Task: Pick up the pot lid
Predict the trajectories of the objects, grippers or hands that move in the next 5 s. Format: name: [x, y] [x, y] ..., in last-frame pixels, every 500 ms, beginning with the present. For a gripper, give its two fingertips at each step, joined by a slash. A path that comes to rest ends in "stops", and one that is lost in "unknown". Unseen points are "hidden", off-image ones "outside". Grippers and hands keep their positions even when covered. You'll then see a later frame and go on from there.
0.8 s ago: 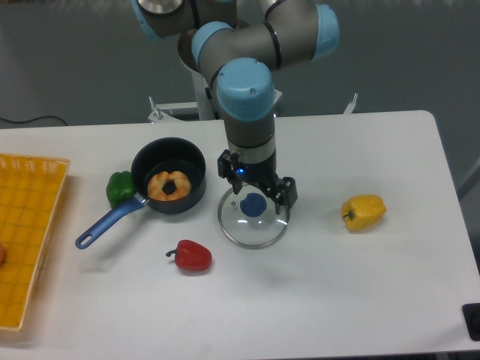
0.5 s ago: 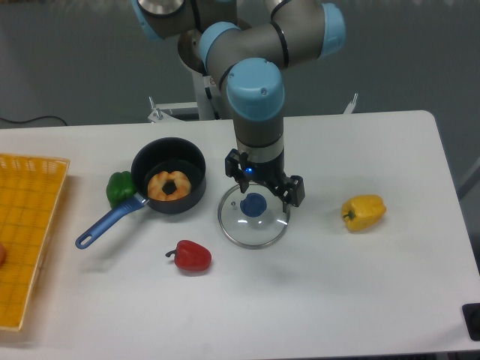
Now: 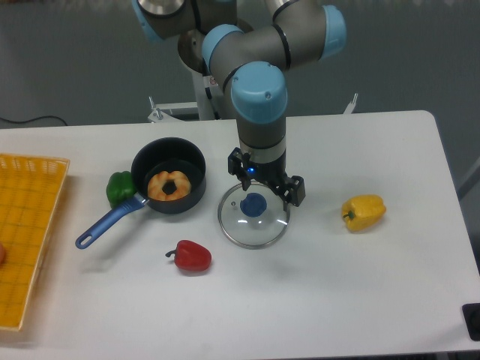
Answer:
gripper: [286, 207]/[249, 188] [285, 206]/[248, 187] [268, 210]/[236, 187] [263, 224]/[235, 199] [269, 218]/[242, 193] [272, 214]/[244, 190] [273, 214]/[245, 190] [273, 217]/[244, 194] [270, 218]/[242, 195] [268, 217]/[240, 194] [265, 217]/[241, 199]

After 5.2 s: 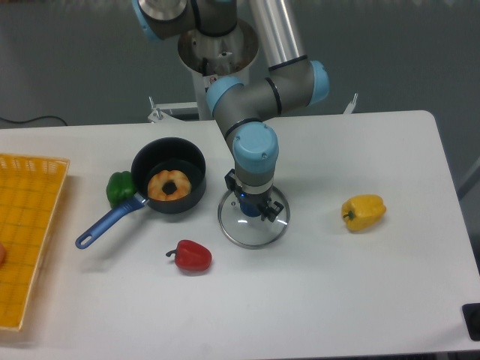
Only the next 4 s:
glass pot lid with blue knob: [253, 215] [256, 217] [258, 218] [262, 218] [266, 214] [268, 211] stops
gripper: [264, 217]/[242, 200] [263, 217]/[245, 203] [264, 218]/[249, 207] [269, 219]/[254, 207] [273, 212]/[258, 199] stops

